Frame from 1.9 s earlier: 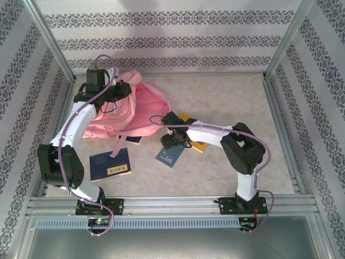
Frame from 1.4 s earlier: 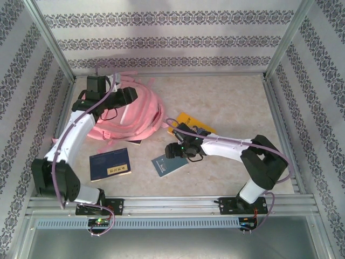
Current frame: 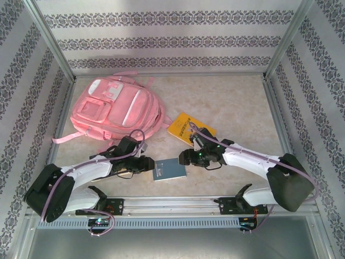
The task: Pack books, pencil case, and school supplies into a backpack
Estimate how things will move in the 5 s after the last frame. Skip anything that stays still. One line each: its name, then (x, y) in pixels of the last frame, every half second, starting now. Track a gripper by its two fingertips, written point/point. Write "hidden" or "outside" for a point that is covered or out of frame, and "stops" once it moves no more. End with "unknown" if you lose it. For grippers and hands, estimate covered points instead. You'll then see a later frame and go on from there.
pink backpack: (118, 109) (118, 109) (118, 109) (118, 109) (118, 109) (118, 109) (118, 109) (120, 110) (123, 111) (127, 112) (131, 117)
small teal book: (169, 169) (171, 169) (172, 170) (172, 168) (174, 170) (175, 165) (186, 159) (184, 149) (182, 135) (180, 122) (162, 111)
navy book with yellow label: (133, 125) (133, 125) (133, 125) (133, 125) (133, 125) (133, 125) (133, 125) (134, 126) (136, 127) (137, 128) (141, 132)
robot's left gripper: (153, 169)/(157, 167) (157, 171)/(160, 170) (158, 172)/(160, 171) (161, 171)/(162, 171) (159, 171)/(161, 170) (155, 170)/(160, 169) (144, 113)/(154, 112) (134, 101)/(143, 99) (142, 102)/(142, 102) (135, 91)/(135, 91) (135, 97)/(143, 95)
robot's right gripper: (180, 161)/(192, 162) (182, 164)/(188, 166) (180, 164)/(186, 166) (173, 161)/(177, 163) (175, 166)/(179, 169) (177, 162)/(179, 163) (188, 156)/(191, 157) (189, 157)/(191, 157) (188, 153)/(190, 153) (182, 119)/(184, 120) (162, 107)/(164, 108)

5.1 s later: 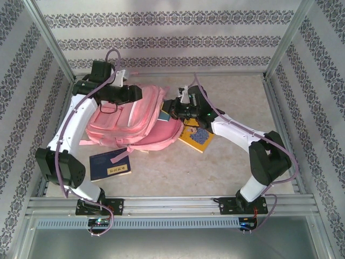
pink backpack: (132, 117) (135, 119) (137, 119) (134, 119) (132, 119) (130, 119) (129, 118) (128, 119) (126, 124) (113, 121) (109, 122)
small teal book: (160, 110) (156, 109) (155, 109) (155, 115) hidden hidden hidden hidden hidden hidden hidden
yellow illustrated book: (192, 132) (192, 132) (192, 132) (192, 132) (192, 132) (192, 132) (192, 132) (192, 132) (192, 132) (192, 133) (189, 140)
navy book with yellow label: (110, 165) (110, 165) (110, 165) (110, 165) (110, 165) (110, 165) (110, 165) (111, 168) (115, 178) (116, 180) (116, 180)
navy book with yellow label: (142, 133) (142, 133) (142, 133) (142, 133) hidden hidden hidden (143, 133) (149, 133) stops
robot's left gripper: (135, 98)/(144, 96) (150, 109)/(161, 111) (151, 108)/(152, 108) (138, 103)/(138, 103) (132, 104)/(132, 104) (131, 103)/(132, 103) (132, 97)/(132, 97) (131, 97)/(132, 97) (140, 96)/(140, 96) (127, 85)/(127, 85) (140, 109)/(150, 106)
robot's right gripper: (160, 106)/(162, 108) (156, 104)/(157, 106) (156, 104)/(157, 106) (159, 112)/(161, 113) (156, 120)/(158, 122) (134, 110)/(136, 112) (110, 115)/(117, 121) (123, 117)/(137, 118) (164, 118)/(178, 119) (189, 113)/(203, 117) (191, 132)/(206, 134)

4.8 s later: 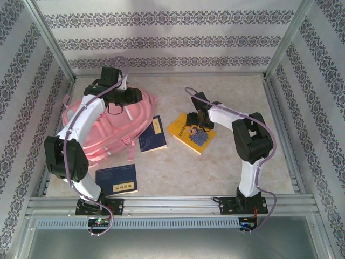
yellow illustrated book: (191, 133) (185, 154) (184, 155) (181, 156) (180, 157) (183, 155) (187, 154) (190, 154) (189, 150) (185, 145) (177, 136)
robot's left gripper: (135, 99)/(143, 97) (157, 139)/(167, 137) (166, 161)/(174, 159) (167, 160)/(174, 159) (169, 160)/(170, 159) (175, 154)/(176, 154) (177, 153)/(178, 153) (176, 154)/(177, 153) (168, 148)/(177, 146) (175, 141)/(177, 141) (172, 141)/(172, 142)
robot's right gripper: (191, 122)/(206, 124) (188, 149)/(202, 152) (193, 149)/(204, 152) (186, 156)/(194, 159) (186, 155)/(194, 158) (188, 153)/(198, 159) (189, 152)/(194, 159) (192, 152)/(193, 153) (194, 147)/(194, 147) (188, 145)/(188, 145) (189, 142)/(190, 141)

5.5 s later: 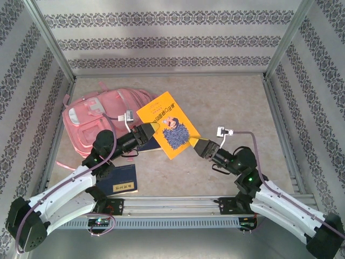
pink backpack: (108, 121) (108, 121) (108, 121) (108, 122) (109, 122) (111, 122) (122, 115) (139, 114) (155, 121) (159, 125) (161, 126)
yellow illustrated book: (169, 125) (168, 124) (166, 124) (175, 130) (188, 139) (198, 145) (198, 141) (198, 131) (195, 122) (189, 126) (188, 127)
navy book with yellow label: (149, 134) (149, 134) (149, 134) (149, 134) (149, 134) (149, 134) (149, 134) (155, 145) (163, 159) stops
robot's left gripper: (159, 127)/(160, 126) (157, 125)/(157, 124) (154, 126)/(154, 125) (130, 109)/(138, 103) (123, 105)/(129, 98) (130, 102)/(133, 99) (131, 92)/(131, 92) (145, 86)/(145, 86) (158, 101)/(165, 101) (177, 118)/(188, 124) (181, 122)/(186, 126)
robot's right gripper: (191, 137)/(193, 137) (177, 129)/(178, 131) (174, 125)/(175, 125) (194, 134)/(196, 135) (200, 141)/(202, 141) (202, 146)/(204, 147) (201, 146)/(203, 147) (207, 123)/(209, 124) (196, 123)/(198, 124) (192, 122)/(193, 123) (191, 123)/(191, 125)

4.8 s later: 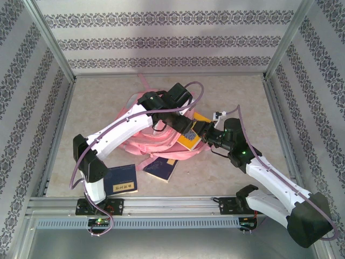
pink backpack: (161, 126) (161, 126) (157, 128) (155, 130) (154, 130) (151, 124) (143, 111) (131, 117) (124, 119) (125, 117) (125, 115)
yellow illustrated book: (188, 127) (188, 128) (184, 131) (176, 130) (159, 120) (144, 118) (141, 110) hidden hidden hidden hidden
robot's left gripper: (179, 120)/(189, 128) (182, 122)/(182, 122) (163, 109)/(163, 109) (158, 111)/(159, 111) (157, 108)/(157, 109) (159, 107)/(159, 107) (153, 92)/(154, 92) (163, 96)/(163, 96) (148, 94)/(155, 93) (153, 144)/(160, 144) (152, 158)/(157, 158)
robot's right gripper: (191, 124)/(192, 126) (192, 126)/(193, 127) (190, 135)/(192, 136) (185, 126)/(186, 128) (166, 118)/(167, 120) (140, 115)/(146, 120) (151, 109)/(167, 112) (174, 133)/(190, 134) (172, 145)/(185, 145) (171, 149)/(179, 152) (170, 153)/(176, 156)

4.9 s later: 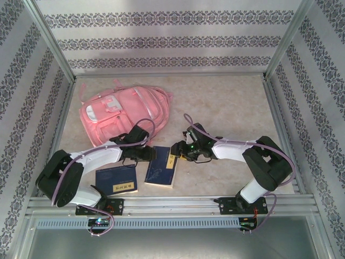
navy book with yellow label: (162, 167) (165, 167) (169, 164) (172, 161) (174, 159) (176, 159) (177, 159) (175, 161) stops
robot's left gripper: (150, 157)/(156, 157) (155, 159)/(160, 159) (152, 157)/(162, 157) (153, 160)/(164, 155) (165, 153)/(170, 146) (168, 151)/(169, 150) (168, 154)/(168, 154) (164, 157)/(168, 154) (161, 158)/(168, 154) (166, 157)/(173, 154) (166, 157)/(174, 155)
robot's right gripper: (171, 152)/(178, 155) (170, 156)/(172, 157) (173, 151)/(173, 151) (171, 145)/(172, 145) (173, 141)/(173, 141) (172, 138)/(172, 139) (174, 143)/(175, 145) (186, 154)/(195, 158) (192, 160)/(195, 161) (192, 159)/(194, 160) (189, 156)/(193, 158)

